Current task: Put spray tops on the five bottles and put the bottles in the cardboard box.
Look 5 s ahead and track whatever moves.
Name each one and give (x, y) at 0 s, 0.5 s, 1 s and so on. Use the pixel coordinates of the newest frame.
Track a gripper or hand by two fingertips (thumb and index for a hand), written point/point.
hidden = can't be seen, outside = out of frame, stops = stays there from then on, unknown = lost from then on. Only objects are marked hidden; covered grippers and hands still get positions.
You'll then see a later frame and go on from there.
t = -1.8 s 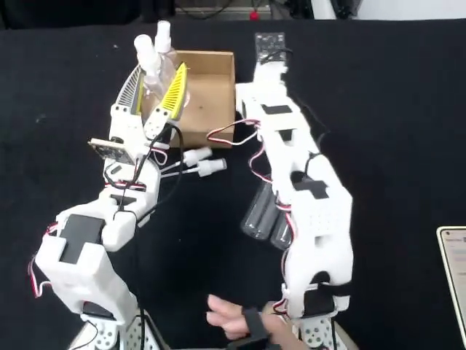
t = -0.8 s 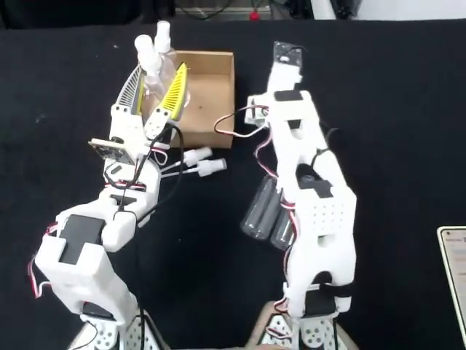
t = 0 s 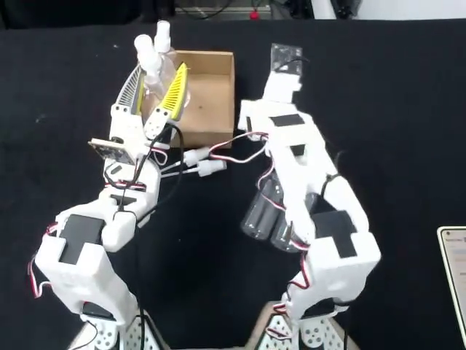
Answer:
cardboard box: (185, 98) (181, 98) (176, 98) stops
clear bottle with white spray top: (157, 77) (157, 77) (156, 71) (159, 62) (166, 68) (170, 79) (171, 81) (172, 80) (173, 81) (178, 90) (179, 90)
clear bottle with white spray top: (154, 93) (149, 92) (143, 91) (140, 90) stops
left gripper: (141, 65)/(183, 63) (141, 65)/(184, 63) (140, 59)/(185, 56) (144, 53)/(187, 50) (153, 58)/(192, 57) (158, 67)/(194, 68) (160, 69)/(195, 70) (161, 68)/(195, 69) (163, 67)/(197, 69) (164, 68)/(201, 71) (162, 71)/(200, 75)
right gripper: (257, 141)/(275, 144) (237, 144)/(255, 149) (246, 141)/(264, 146) (261, 154)/(279, 157) (269, 175)/(287, 178) (269, 186)/(287, 189) stops
hand on the left: outside outside outside outside (182, 349)/(175, 338) (188, 347)/(179, 330) (192, 345)/(181, 327) (191, 346)/(180, 329) (189, 347)/(178, 332) (185, 349)/(175, 335) (173, 349)/(164, 340)

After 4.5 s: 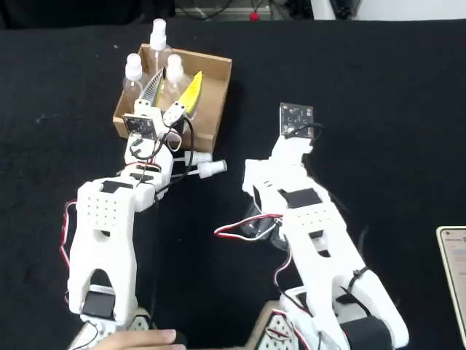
left gripper: (164, 68)/(201, 71) (162, 71)/(200, 75) (161, 75)/(198, 79) (144, 79)/(185, 82) (105, 103)/(146, 99) (99, 127)/(141, 122) (116, 133)/(156, 129) (120, 132)/(159, 129) (139, 110)/(177, 107) (150, 102)/(187, 103) (153, 100)/(190, 101)
hand on the left: (185, 349)/(175, 335) (173, 349)/(164, 340) (160, 349)/(153, 345) outside outside outside outside outside outside outside outside

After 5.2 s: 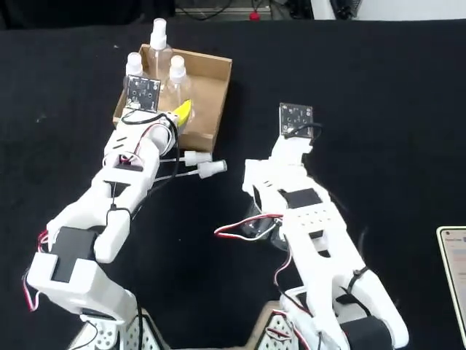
left gripper: (153, 99)/(190, 100) (156, 102)/(175, 102) (157, 107)/(176, 108) (157, 112)/(177, 114) (155, 116)/(172, 118) (155, 118)/(170, 120) (157, 114)/(172, 116) (158, 110)/(173, 112) stops

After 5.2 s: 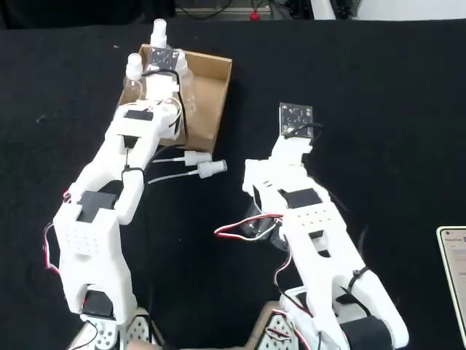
cardboard box: (173, 98) (173, 98) (173, 98) (173, 98) (173, 98) (173, 98) (173, 98) (173, 98) (170, 99) (167, 101) (163, 104)
clear bottle with white spray top: (183, 85) (183, 80) (184, 77) (185, 75) (186, 74) (186, 74) (186, 74) (185, 74) (182, 75) (178, 77) (173, 79)
clear bottle with white spray top: (161, 58) (161, 58) (161, 58) (161, 58) (161, 58) (161, 58) (161, 58) (160, 58) (157, 60) (153, 62) (147, 66)
clear bottle with white spray top: (139, 89) (138, 88) (138, 86) (138, 86) (138, 85) (138, 85) hidden (137, 86) (134, 88) (131, 91) (127, 96)
left gripper: (160, 109)/(175, 111) (161, 104)/(175, 106) (161, 101)/(175, 104) (161, 100)/(176, 102) (161, 98)/(176, 101) (158, 102)/(173, 105) (142, 114)/(155, 115) (125, 118)/(136, 119) (115, 121)/(126, 123) (107, 125)/(118, 126) (100, 132)/(112, 132)

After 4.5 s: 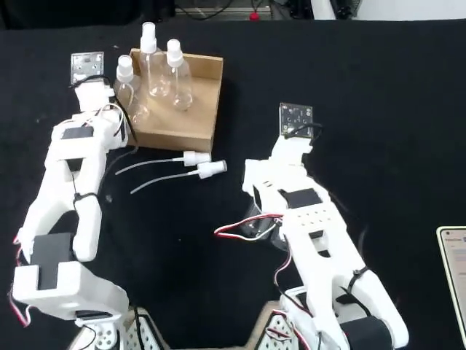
cardboard box: (167, 101) (163, 104) (159, 107) stops
clear bottle with white spray top: (178, 77) (173, 79) (168, 81) stops
clear bottle with white spray top: (153, 62) (147, 66) (141, 69) stops
clear bottle with white spray top: (131, 91) (127, 96) (122, 102) (122, 103) (122, 103) (122, 100) (123, 96) stops
left gripper: (107, 125)/(118, 126) (100, 132)/(112, 132) (93, 139)/(105, 139) (89, 136)/(102, 136) (101, 131)/(114, 131) (110, 125)/(124, 125) (111, 122)/(125, 122) (112, 123)/(126, 123) (114, 124)/(128, 124) (117, 124)/(129, 124) (119, 123)/(131, 123)

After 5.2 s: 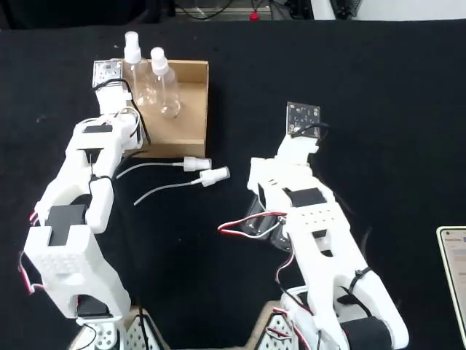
clear uncapped bottle: (266, 203) (266, 203) (266, 203) (266, 203) (266, 203) (266, 203) (264, 205) (259, 209) (255, 212) (254, 213) (250, 216)
left gripper: (119, 122)/(132, 122) (119, 121)/(131, 121) (115, 119)/(128, 119) (107, 121)/(121, 121) (109, 143)/(129, 144) (114, 163)/(138, 164) (117, 170)/(142, 167) stops
right gripper: (274, 187)/(292, 190) (274, 187)/(292, 190) (274, 187)/(292, 190) (274, 187)/(292, 190) (284, 183)/(302, 186) (301, 190)/(317, 192) (306, 202)/(321, 202) (286, 198)/(299, 198) (272, 201)/(285, 199) (268, 213)/(280, 209) (250, 219)/(263, 214)

